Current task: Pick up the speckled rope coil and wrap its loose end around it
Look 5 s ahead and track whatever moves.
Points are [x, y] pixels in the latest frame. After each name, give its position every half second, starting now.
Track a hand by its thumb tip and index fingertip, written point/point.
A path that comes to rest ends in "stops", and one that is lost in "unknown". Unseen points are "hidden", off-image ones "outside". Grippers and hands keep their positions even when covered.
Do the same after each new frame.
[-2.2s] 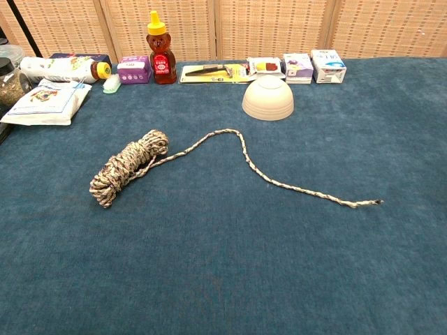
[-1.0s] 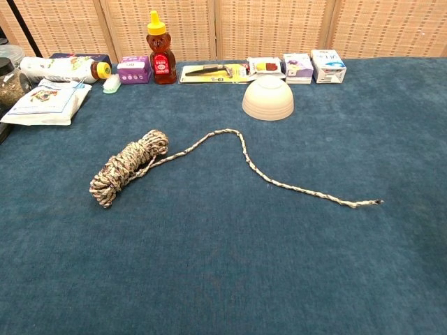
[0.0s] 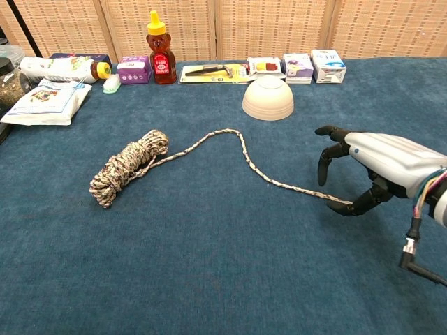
right robot hand: [329, 204]/[321, 184] [312, 203]/[307, 187] [305, 197]/[300, 186] [303, 196]/[299, 188] [302, 196]/[300, 188] [301, 195]/[299, 188] [299, 195]/[297, 189] [298, 195]/[296, 189] [297, 195]/[295, 189] [296, 193]/[294, 188] [298, 186]/[296, 181]

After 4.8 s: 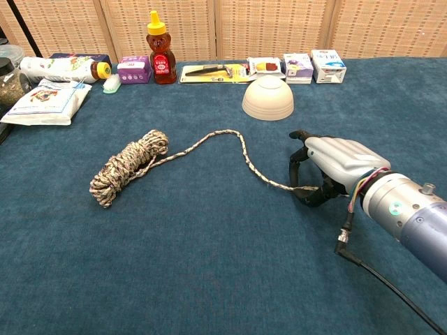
speckled rope coil: [135, 165] [135, 165] [135, 165] [136, 165] [136, 164] [137, 162] [138, 160] [140, 155] [144, 145] [143, 129] [157, 121]
left robot hand: outside outside outside [79, 173]/[94, 93] [107, 185]/[115, 112] [105, 186]/[111, 119] [106, 187]/[115, 137] [110, 177]/[121, 145] [113, 158]/[126, 139] [108, 135]/[125, 120] [120, 120]/[142, 107]
right robot hand: [295, 191]/[293, 186] [302, 179]/[300, 174] [310, 167]/[307, 162] [316, 160]/[314, 155] [317, 158]/[315, 153] [319, 155]/[317, 149] [318, 154]/[316, 149] [318, 154]/[316, 149] [318, 154]/[316, 149] [318, 149]/[316, 144] [307, 125]/[303, 119]

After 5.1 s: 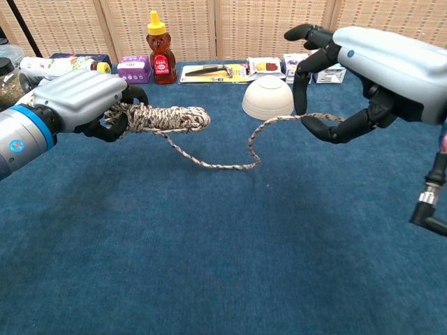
speckled rope coil: [161, 120] [186, 119] [194, 136] [198, 144] [204, 160] [208, 169] [208, 167] [206, 145] [212, 79] [217, 42] [208, 29]
left robot hand: [124, 117]/[146, 105] [147, 112]/[169, 102] [155, 129]/[179, 119] [156, 133]/[183, 126] [163, 147]/[191, 140] [166, 156]/[196, 150] [163, 157]/[195, 148] [156, 141]/[191, 129] [158, 87]/[192, 66] [167, 52]/[193, 28] [168, 38]/[189, 17]
right robot hand: [305, 119]/[300, 113] [269, 52]/[264, 45] outside outside outside outside outside outside [274, 43]/[273, 37] [282, 75]/[280, 70] [287, 91]/[285, 86]

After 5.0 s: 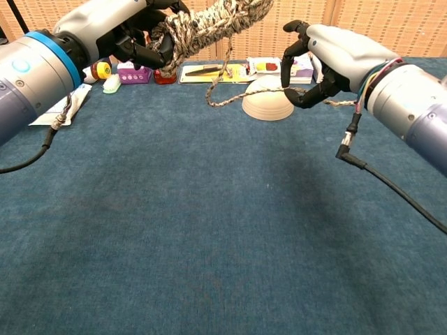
speckled rope coil: [208, 29] [198, 31] [185, 36] [188, 48] [199, 73] [203, 96] [203, 123] [213, 140] [216, 142] [227, 134] [239, 109]
left robot hand: [168, 38]/[189, 17] [162, 38]/[179, 20] [149, 43]/[163, 24] [154, 54]/[168, 36] [168, 75]/[185, 60] [170, 96]/[192, 84] [166, 119]/[191, 107] [174, 133]/[203, 124] [172, 134]/[204, 122] [176, 127]/[210, 108] [184, 107]/[218, 87]
right robot hand: [287, 91]/[285, 86] [285, 100]/[282, 95] [279, 91]/[276, 85] [252, 77]/[249, 71] [198, 38]/[194, 30] [177, 11]/[175, 4] [187, 0]/[184, 0] [191, 10]/[189, 4] [224, 18]/[223, 13] [248, 34]/[247, 29] [240, 73]/[238, 68]

